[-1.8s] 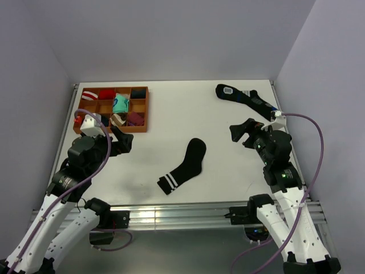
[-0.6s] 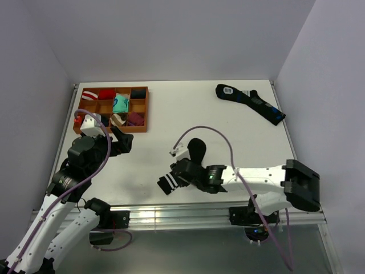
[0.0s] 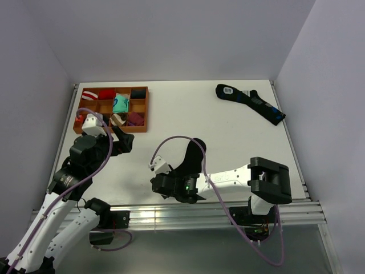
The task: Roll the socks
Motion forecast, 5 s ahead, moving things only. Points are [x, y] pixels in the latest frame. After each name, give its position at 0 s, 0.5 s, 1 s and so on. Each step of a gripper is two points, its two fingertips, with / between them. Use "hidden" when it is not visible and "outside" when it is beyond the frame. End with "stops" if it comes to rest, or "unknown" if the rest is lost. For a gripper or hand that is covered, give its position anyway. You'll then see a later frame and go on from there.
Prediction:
robot's left gripper: [113, 137]/[132, 135] [113, 138]/[133, 135] [114, 138]/[133, 135] [121, 139]/[138, 136] [149, 143]/[155, 142] [177, 154]/[177, 154] [180, 167]/[180, 167] [181, 167]/[181, 167] [179, 164]/[179, 164] [176, 162]/[176, 162] [174, 161]/[174, 161]
robot's right gripper: [161, 187]/[169, 179] [163, 189]/[170, 183] [163, 192]/[168, 186] [167, 189]/[169, 187] [166, 184]/[168, 182] [172, 184]/[174, 183] [176, 177]/[178, 176] [181, 166]/[183, 164] [187, 154]/[188, 153] [188, 151]/[189, 150] [189, 147]/[191, 146]

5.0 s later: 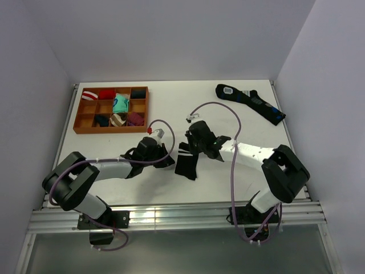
robot's left gripper: [174, 161]/[174, 161] [177, 161]/[177, 161] [179, 161]/[179, 161] [180, 159]/[180, 159] [180, 159]/[180, 159] [181, 159]/[181, 159] [181, 160]/[181, 160] [181, 161]/[181, 161] [181, 161]/[181, 161] [181, 156]/[181, 156] [177, 153]/[177, 153]
robot's right gripper: [189, 147]/[191, 146] [187, 145]/[197, 142] [190, 140]/[196, 139] [191, 144]/[196, 144] [191, 145]/[196, 145] [193, 146]/[195, 146] [194, 142]/[195, 142] [196, 141]/[196, 141] [197, 146]/[198, 145] [193, 145]/[193, 145] [182, 148]/[190, 146]

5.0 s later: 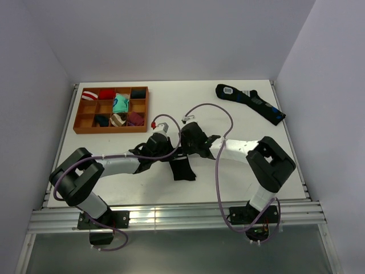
black sock with white stripes: [181, 164] [181, 164] [181, 164] [177, 166] [174, 168] [172, 170] [172, 171] [171, 172] [172, 170] stops
robot's left gripper: [177, 153]/[177, 153] [174, 155]/[174, 155] [174, 154]/[174, 154] [171, 157]/[172, 157] [170, 165]/[170, 165] [169, 166]/[169, 166] [166, 169]/[166, 169] [165, 170]/[166, 170] [167, 172]/[167, 172] [168, 163]/[169, 163] [172, 158]/[173, 158]
robot's right gripper: [183, 148]/[190, 147] [186, 152]/[189, 151] [180, 167]/[182, 167] [175, 165]/[177, 165] [171, 173]/[172, 173] [178, 175]/[181, 174] [177, 155]/[180, 154] [172, 161]/[175, 161] [172, 158]/[174, 157] [173, 155]/[176, 155] [176, 170]/[180, 168]

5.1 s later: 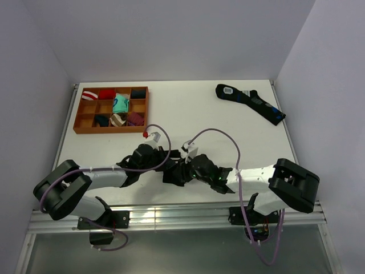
robot's right gripper: [173, 171]/[177, 169] [174, 171]/[177, 170] [170, 182]/[172, 181] [164, 184]/[166, 183] [162, 179]/[168, 175] [164, 173]/[169, 168] [165, 181]/[170, 174] [165, 182]/[170, 175] [166, 185]/[170, 179] [166, 186]/[171, 179] [168, 186]/[173, 179]

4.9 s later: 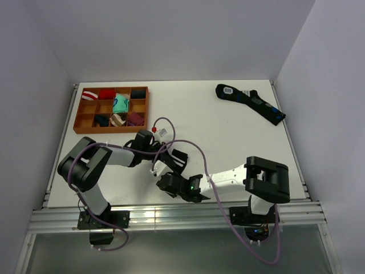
robot's left gripper: [175, 165]/[175, 165] [175, 165]/[176, 165] [176, 165]/[176, 165] [176, 165]/[176, 165] [173, 164]/[173, 164] [166, 164]/[169, 164] [165, 165]/[170, 166] [162, 174]/[168, 175] [161, 172]/[168, 173] [161, 171]/[171, 173] [159, 174]/[170, 175]
robot's right gripper: [168, 186]/[174, 179] [172, 183]/[176, 179] [174, 178]/[176, 176] [174, 179]/[175, 178] [175, 177]/[176, 177] [175, 175]/[176, 175] stops

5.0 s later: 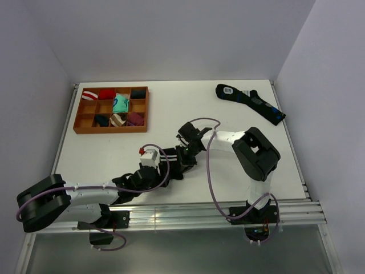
black sock with white stripes: [171, 164] [171, 164] [172, 164] [172, 165] [175, 165] [178, 167] [180, 170] [180, 170] stops
robot's left gripper: [159, 174]/[171, 175] [162, 173]/[171, 174] [164, 171]/[171, 171] [166, 171]/[170, 171] [172, 173]/[172, 173] [174, 176]/[174, 176] [174, 178]/[174, 178] stops
robot's right gripper: [178, 173]/[179, 173] [177, 174]/[178, 174] [177, 174]/[178, 174] [176, 175]/[178, 175] [179, 173]/[182, 173] [180, 164]/[184, 163] [177, 176]/[180, 174] [173, 181]/[177, 178] [171, 182]/[175, 178] [172, 185]/[177, 181] [173, 186]/[177, 182]

